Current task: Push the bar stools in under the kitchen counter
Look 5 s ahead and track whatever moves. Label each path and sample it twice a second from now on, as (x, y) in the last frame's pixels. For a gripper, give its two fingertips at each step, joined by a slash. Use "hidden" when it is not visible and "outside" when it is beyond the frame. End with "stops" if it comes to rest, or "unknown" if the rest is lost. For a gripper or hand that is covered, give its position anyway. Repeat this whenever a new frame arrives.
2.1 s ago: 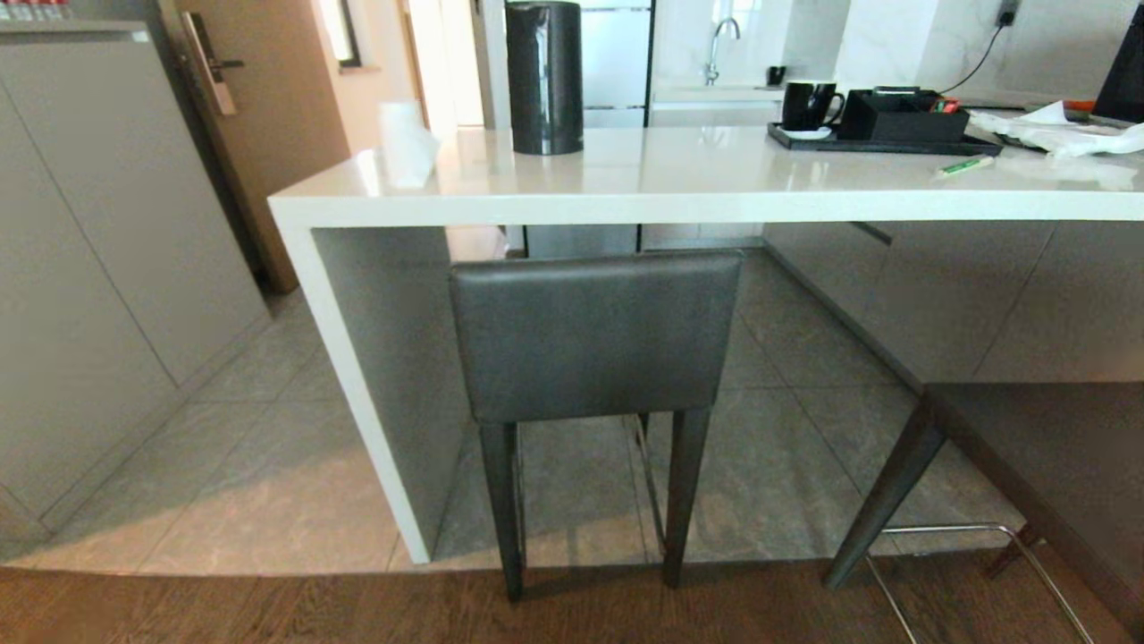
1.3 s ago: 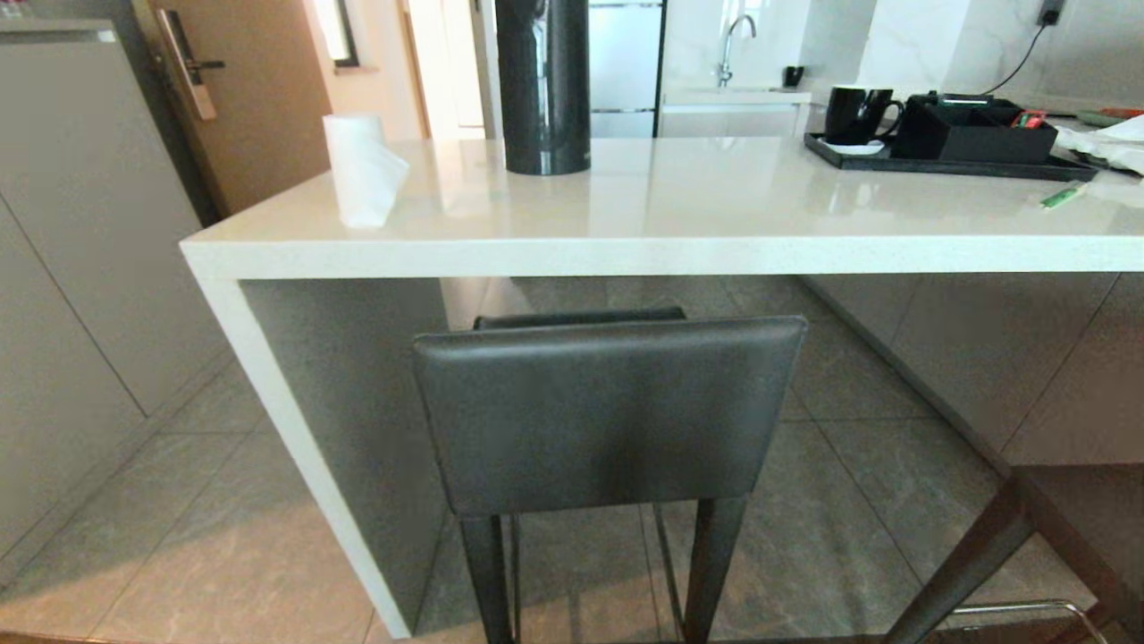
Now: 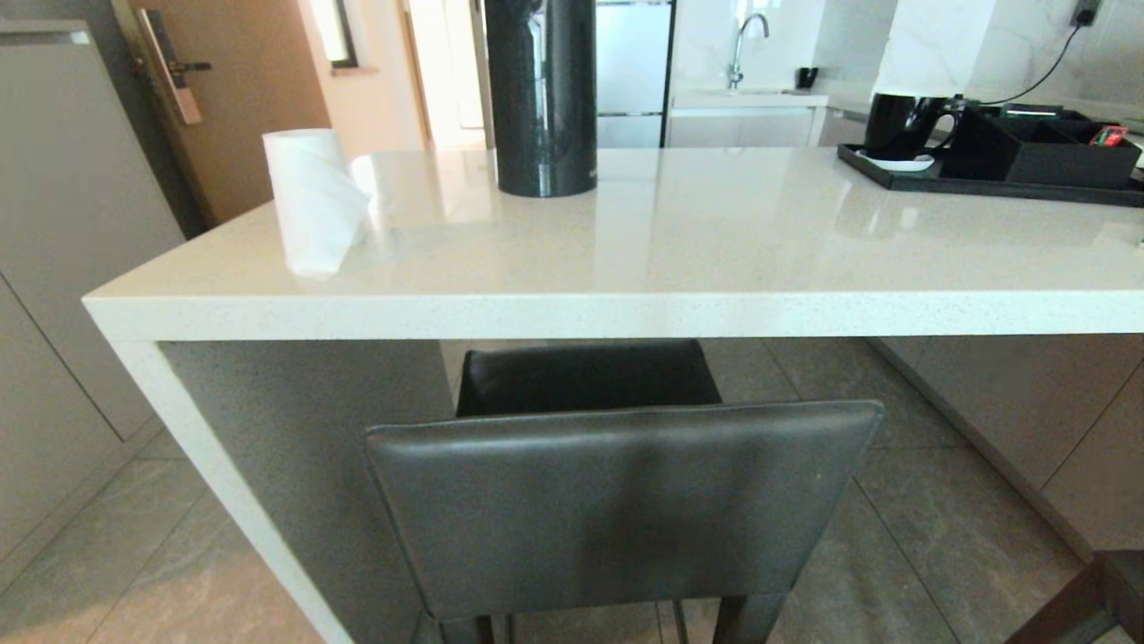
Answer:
robot's left gripper: outside outside outside outside outside (130, 632)/outside (235, 523)/(286, 630) (282, 510)/(328, 605) (294, 514)/(340, 603) (342, 476)/(386, 556) (374, 472)/(418, 544)
robot's right gripper: outside outside outside outside outside outside (1013, 535)/(1013, 531) (1015, 497)/(1016, 494) (1035, 543)/(1033, 539) (974, 480)/(973, 477) (901, 469)/(900, 466)

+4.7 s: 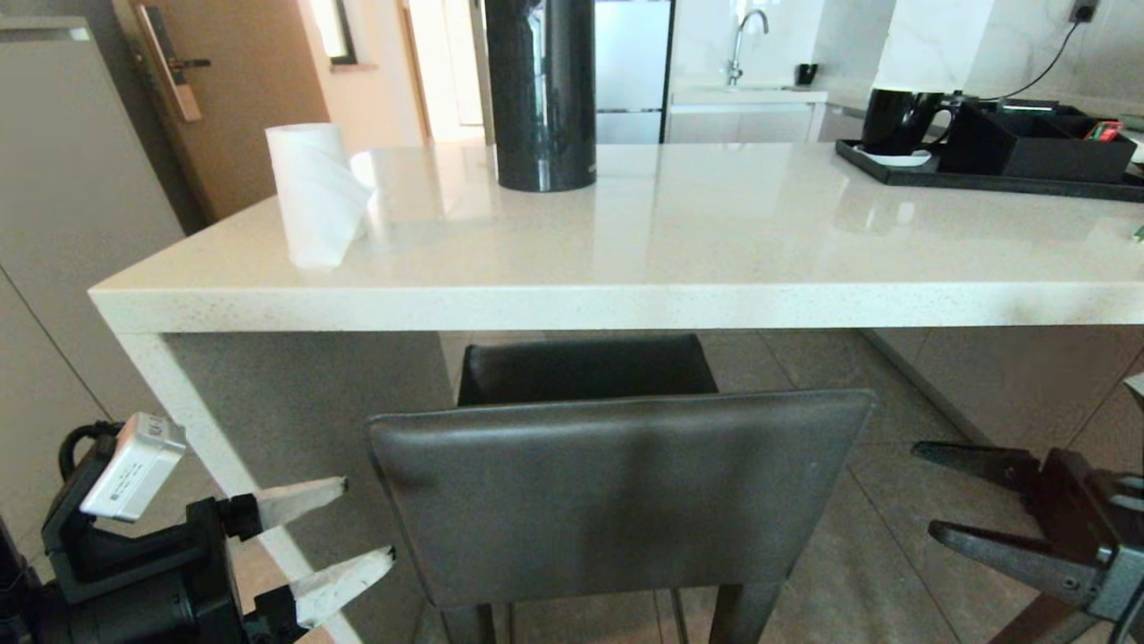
robot's left gripper: (355, 475)/(399, 552) (384, 466)/(428, 537) (404, 476)/(451, 544) (421, 446)/(467, 508) (433, 442)/(490, 499) (434, 451)/(492, 509) (434, 455)/(491, 516) (437, 456)/(495, 520) (445, 456)/(504, 525) (447, 460)/(505, 535) (444, 460)/(502, 541)
robot's right gripper: (945, 470)/(945, 467) (884, 478)/(883, 475) (852, 484)/(851, 481) (820, 483)/(819, 480) (786, 465)/(786, 462) (781, 465)/(781, 462) stops

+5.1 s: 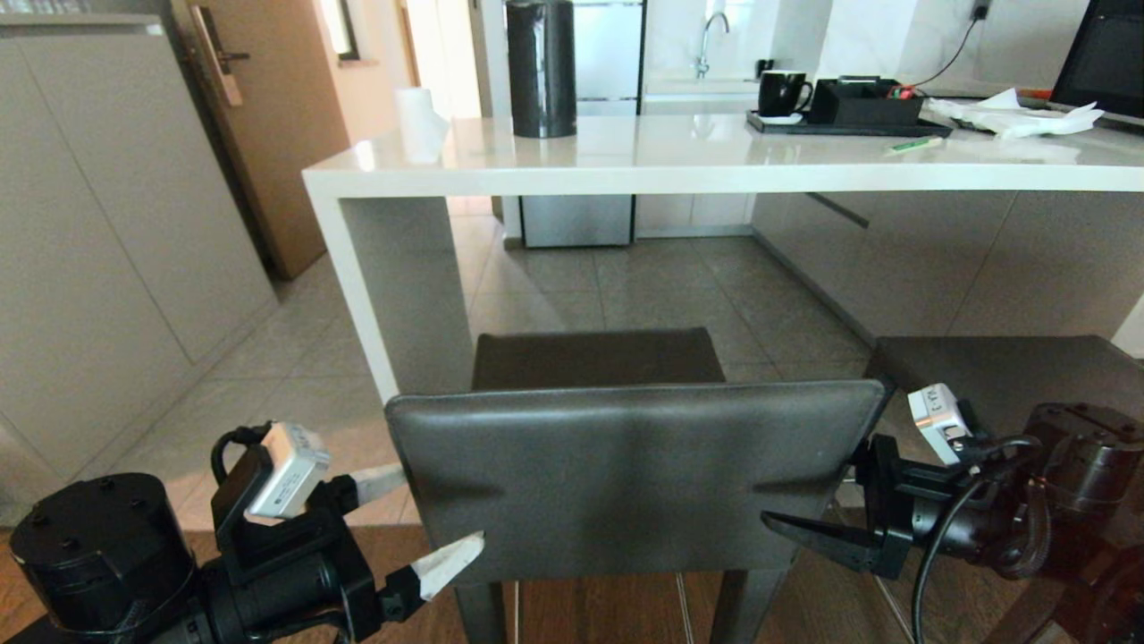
robot's left gripper: (444, 461)/(502, 541) (443, 462)/(502, 544) (440, 466)/(498, 549) (432, 471)/(493, 550) (432, 471)/(493, 549) (405, 458)/(468, 528) (328, 423)/(399, 478) (202, 414)/(282, 485) outside/(43, 559) outside outside
robot's right gripper: (774, 468)/(774, 465) (774, 470)/(774, 467) (772, 470)/(773, 467) (756, 454)/(757, 452) (743, 432)/(744, 430) (766, 432)/(767, 430) (870, 432)/(870, 430) (993, 432)/(994, 429) outside outside outside

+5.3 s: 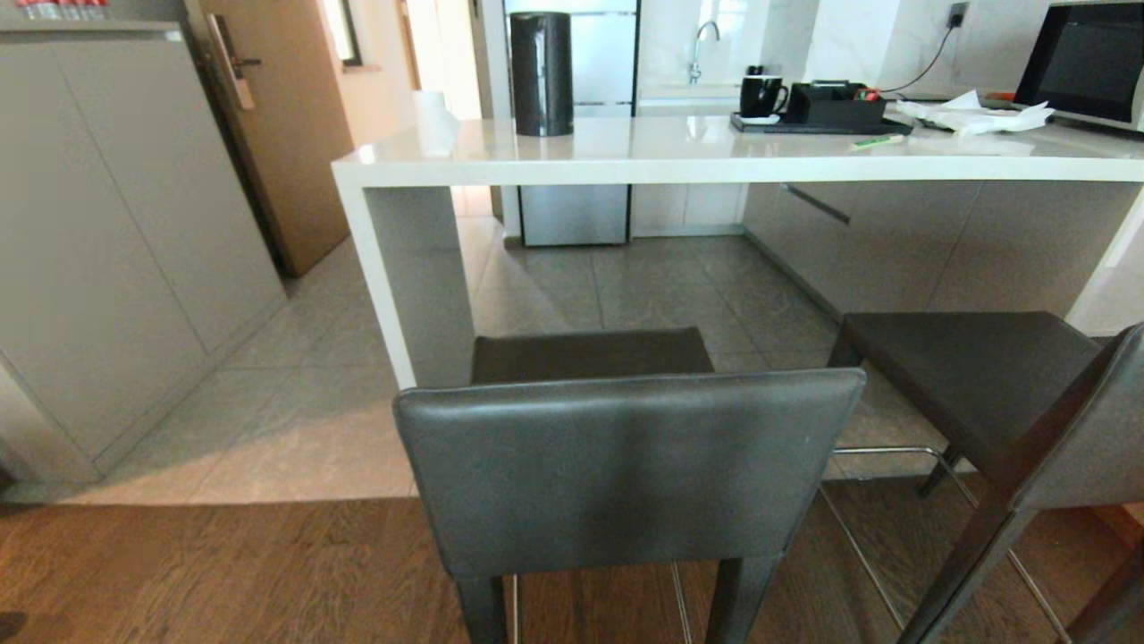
robot's right gripper: outside outside outside/(959, 392) outside outside stops

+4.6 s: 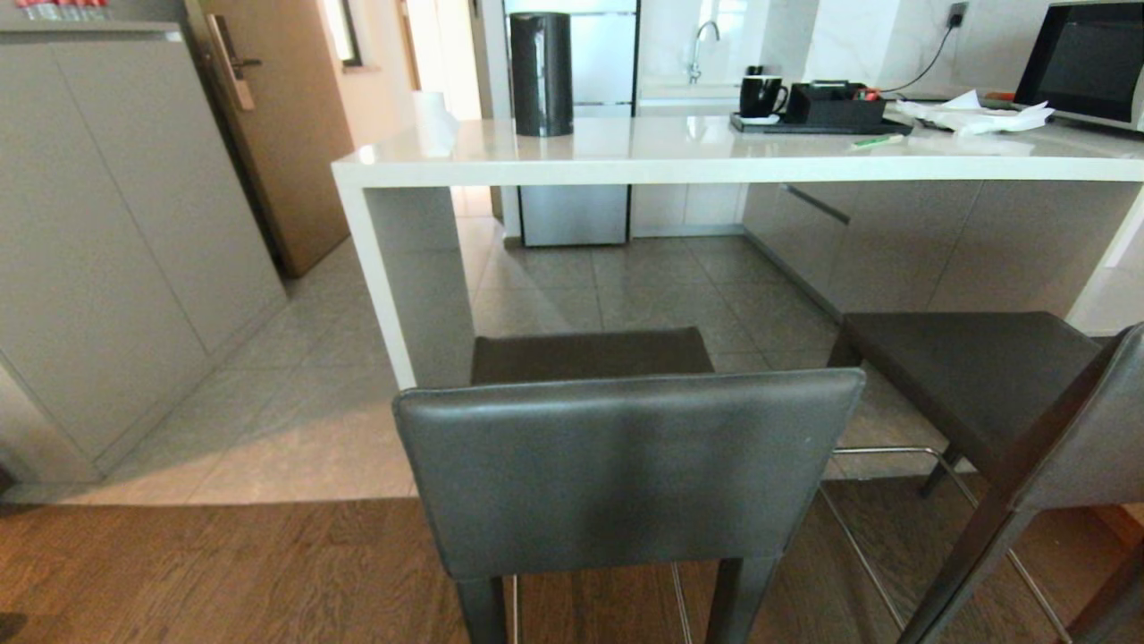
dark grey leather bar stool: (620, 474) (618, 472) (604, 463) (551, 459) (459, 460) (376, 459) (298, 457) (243, 455) (196, 452) (155, 451) (142, 451)

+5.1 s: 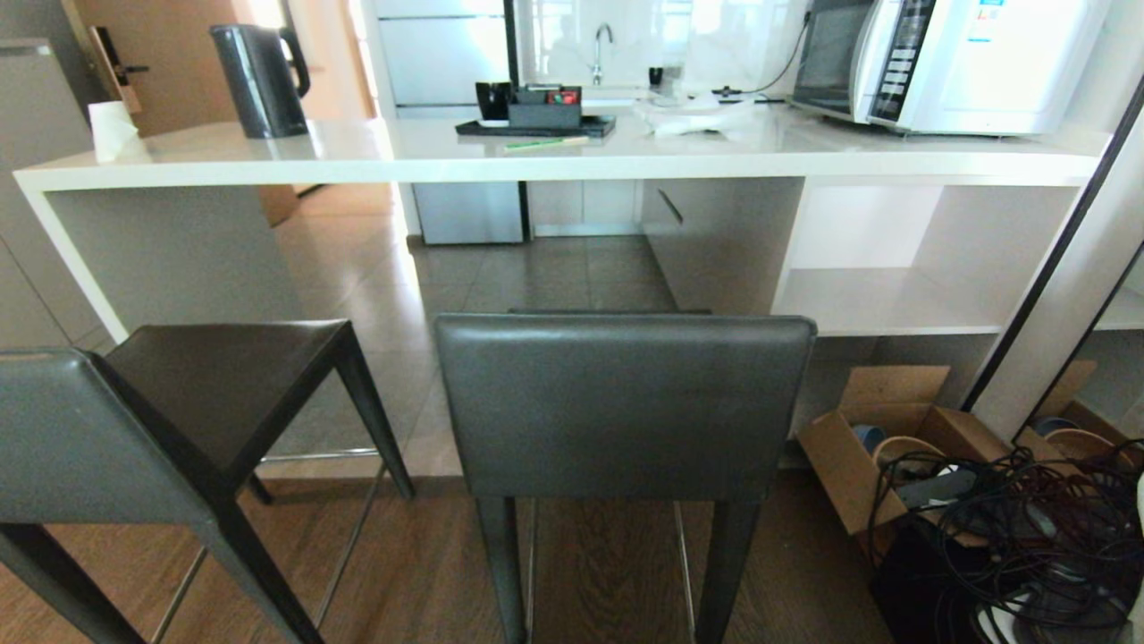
dark grey leather bar stool: (141, 451) (151, 464) (151, 474) stops
robot's left gripper: outside outside outside outside outside outside (178, 433)/(182, 434) (346, 413)/(349, 414) (410, 412)/(413, 413) (448, 411)/(451, 412) (467, 420)/(470, 421)
robot's right gripper: outside outside outside outside outside outside (1102, 426)/(1105, 426) (968, 409)/(971, 408) (889, 390)/(892, 389) (852, 387)/(855, 386) (800, 403)/(802, 401)

